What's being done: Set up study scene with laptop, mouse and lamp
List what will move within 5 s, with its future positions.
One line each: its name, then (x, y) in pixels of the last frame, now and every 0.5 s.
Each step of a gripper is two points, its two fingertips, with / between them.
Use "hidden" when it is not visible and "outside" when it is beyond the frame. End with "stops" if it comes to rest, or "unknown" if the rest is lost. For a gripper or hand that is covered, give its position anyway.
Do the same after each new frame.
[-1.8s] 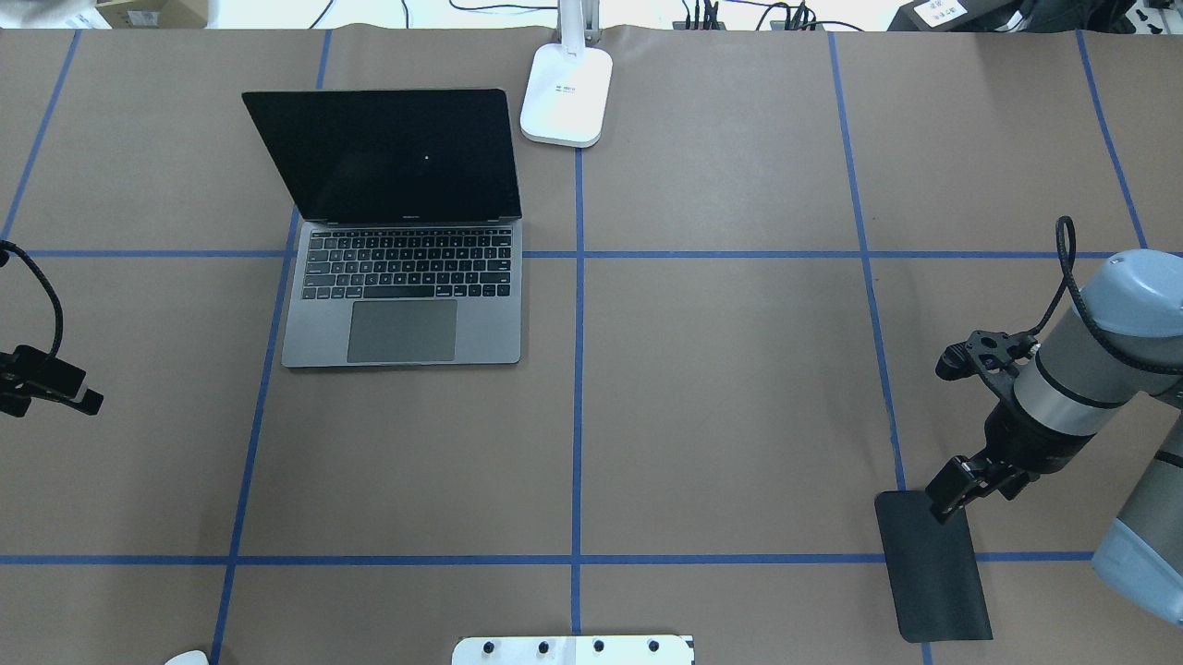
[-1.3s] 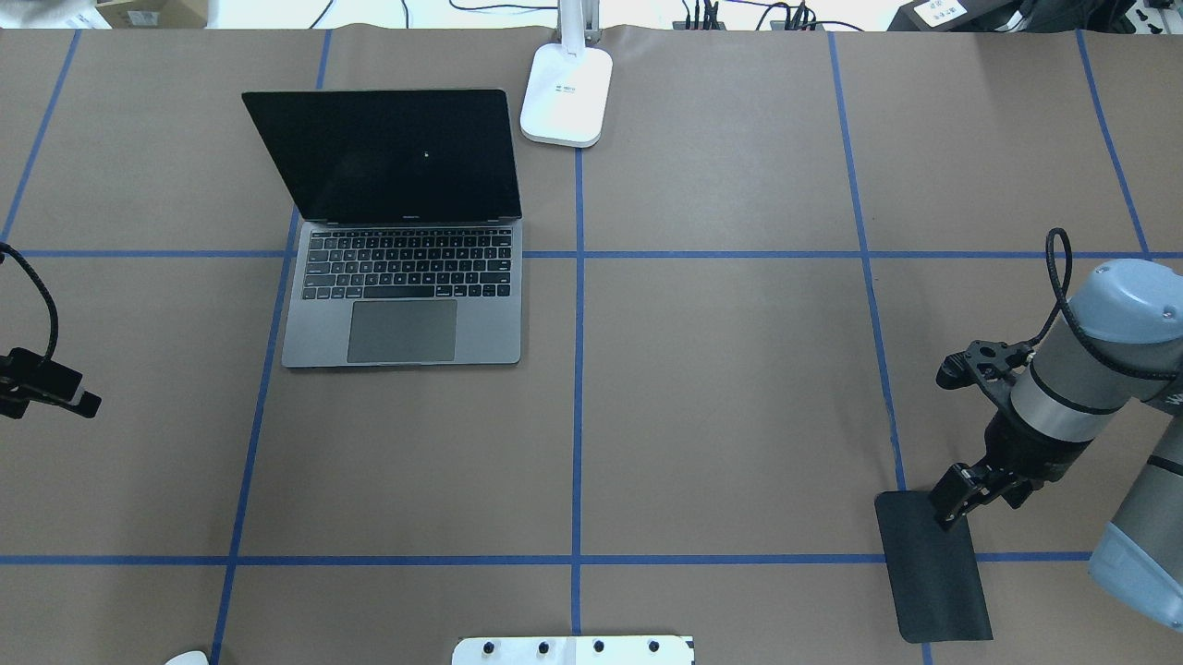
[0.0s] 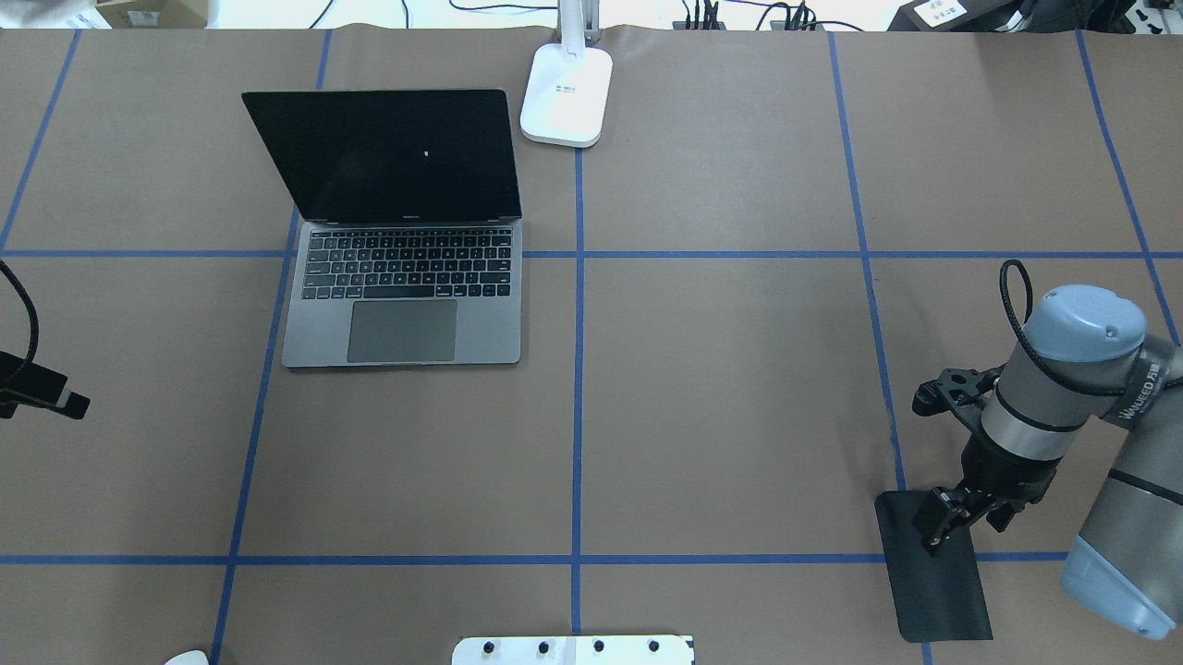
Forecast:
black mouse pad: (934, 565) (934, 565) (934, 565) (934, 565) (934, 565) (934, 566) (933, 568) (931, 567) (930, 554) (926, 519) (907, 453)
robot's left gripper: (15, 409)/(82, 410) (17, 408)/(83, 410) (17, 407)/(83, 409) (16, 407)/(82, 409) (15, 407)/(80, 409) (16, 406)/(80, 409) (15, 406)/(80, 409) (7, 412)/(71, 415) (6, 412)/(70, 415) (6, 414)/(70, 416) outside/(64, 418)
robot's right gripper: (924, 545)/(983, 523) (933, 553)/(984, 533) (940, 559)/(986, 542) (947, 561)/(987, 547) (946, 563)/(986, 549) (948, 564)/(980, 553) (957, 566)/(968, 562) (957, 568)/(962, 566) (958, 553)/(960, 552) (959, 518)/(961, 517) (933, 452)/(935, 451)

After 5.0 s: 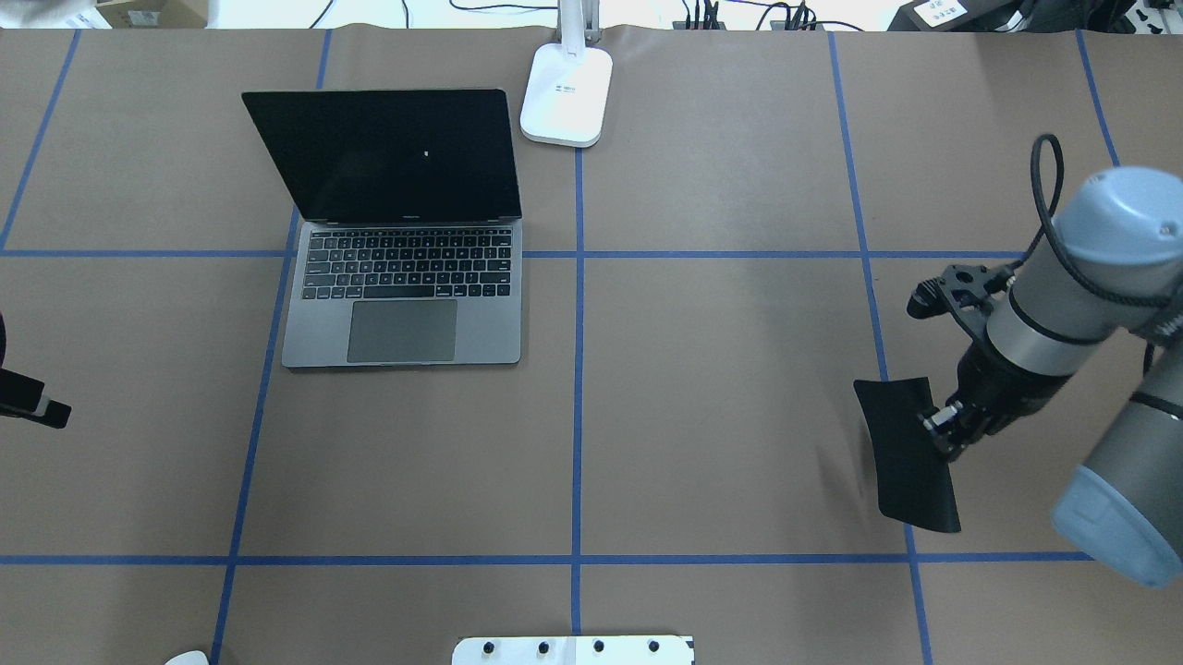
black mouse pad: (908, 454) (863, 370) (818, 286) (778, 219) (753, 198) (747, 199) (737, 244) (727, 289) (719, 327) stops
robot's left gripper: outside/(64, 418) outside/(50, 430) outside/(70, 451) (13, 492)/(93, 476) (58, 546)/(143, 526) (77, 601)/(165, 581) (84, 639)/(174, 620) (101, 654)/(190, 635) (103, 654)/(191, 635) (113, 655)/(199, 636) outside/(217, 657)
robot's right gripper: (934, 453)/(936, 453) (892, 362)/(894, 361) (841, 276)/(843, 276) (795, 209)/(797, 208) (776, 190)/(778, 189) (770, 185)/(776, 184) (750, 179)/(818, 162) (771, 182)/(846, 150) (801, 201)/(870, 167) stops

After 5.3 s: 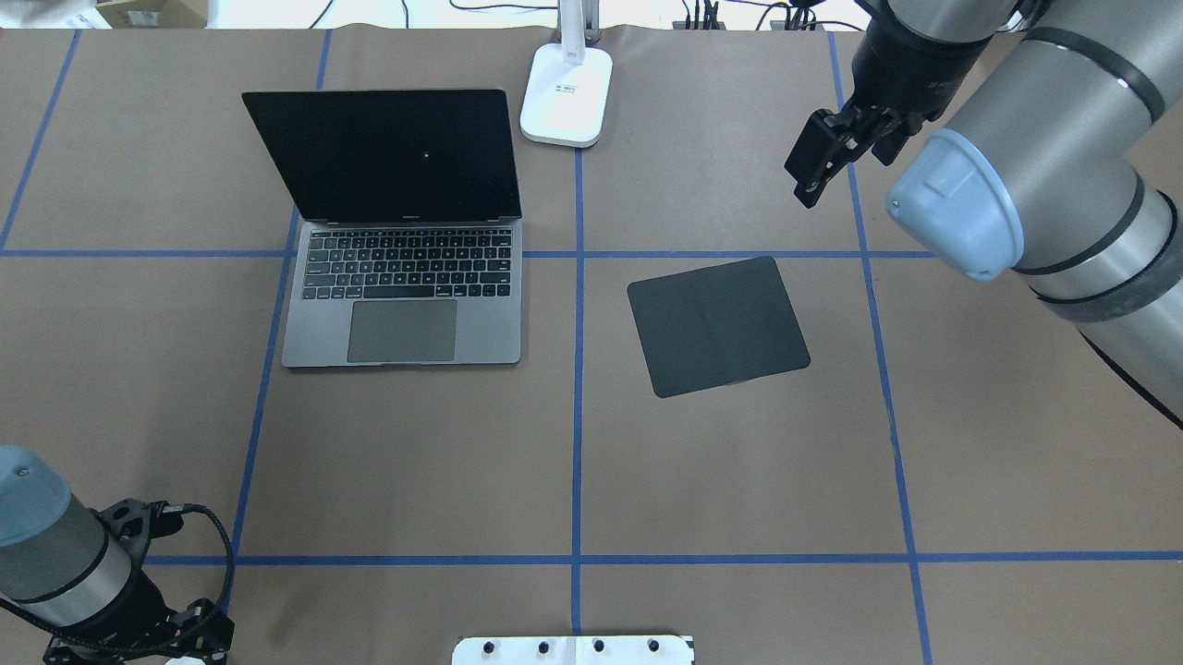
robot's left gripper: outside/(218, 663) outside outside outside outside outside outside outside outside outside outside
robot's right gripper: (804, 203)/(873, 166) (802, 204)/(871, 166) (796, 202)/(865, 163) (794, 203)/(863, 163) (794, 204)/(862, 164) (792, 206)/(860, 166) (791, 207)/(859, 165) (792, 207)/(860, 165) (793, 207)/(861, 165) (797, 209)/(866, 167) (828, 202)/(898, 163)

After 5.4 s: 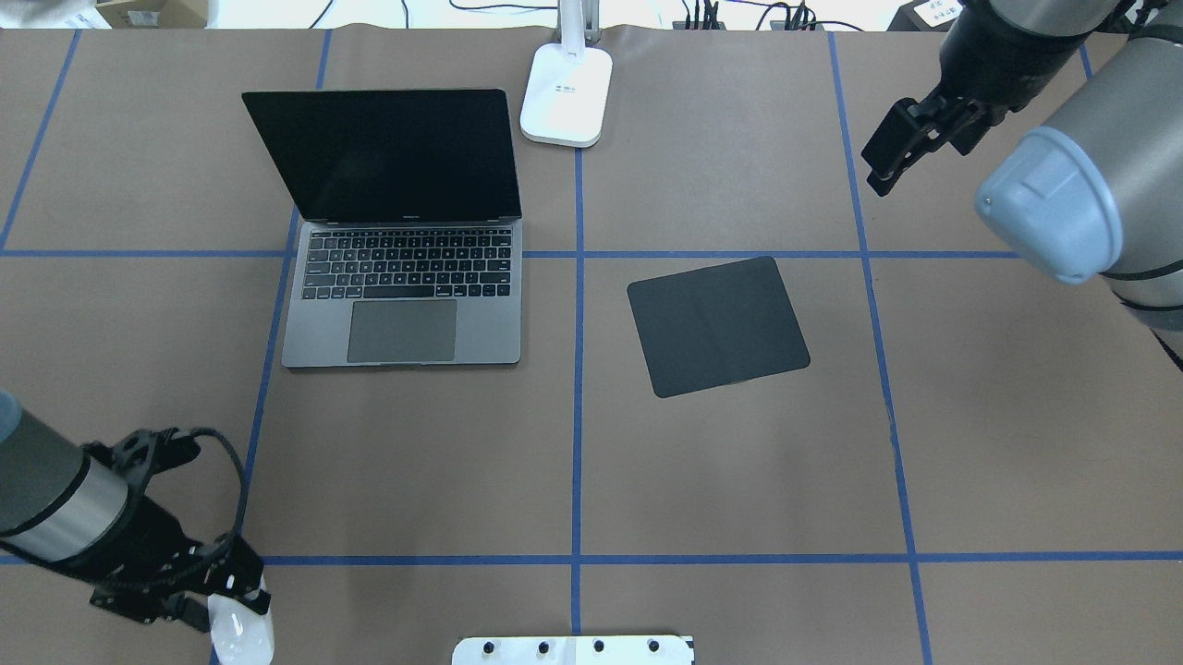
white computer mouse: (240, 628) (318, 532) (392, 442) (489, 371) (600, 317) (662, 314) (678, 311) stops
robot's left gripper: (211, 628)/(263, 612) (279, 518)/(328, 508) (371, 430)/(421, 423) (479, 351)/(528, 344) (580, 304)/(629, 297) (643, 316)/(691, 309) (648, 310)/(694, 303) (654, 306)/(699, 299) (657, 312)/(701, 306) (652, 315)/(714, 306) (643, 315)/(711, 311)
robot's right gripper: (874, 192)/(947, 155) (914, 185)/(989, 153) (938, 188)/(1015, 158) (979, 195)/(1059, 170) (1019, 198)/(1102, 177) (1036, 191)/(1120, 172) (1046, 182)/(1131, 166) (1048, 180)/(1133, 163) (1050, 178)/(1136, 162) (1055, 167)/(1140, 154) (1097, 155)/outside

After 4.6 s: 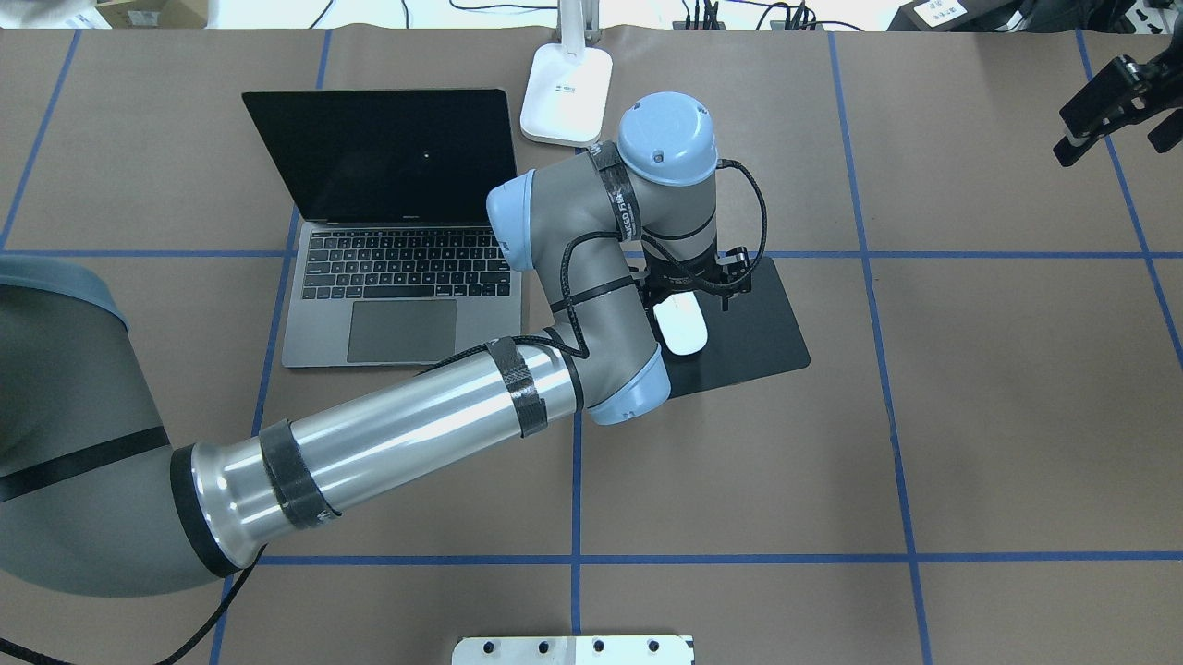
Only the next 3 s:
robot's left gripper: (652, 315)/(717, 307) (632, 315)/(701, 313) (486, 298)/(557, 304) (331, 244)/(403, 258) (97, 214)/(171, 235) outside outside
robot's right gripper: (1056, 163)/(1140, 151) (1112, 158)/outside (1170, 173)/outside outside outside outside outside

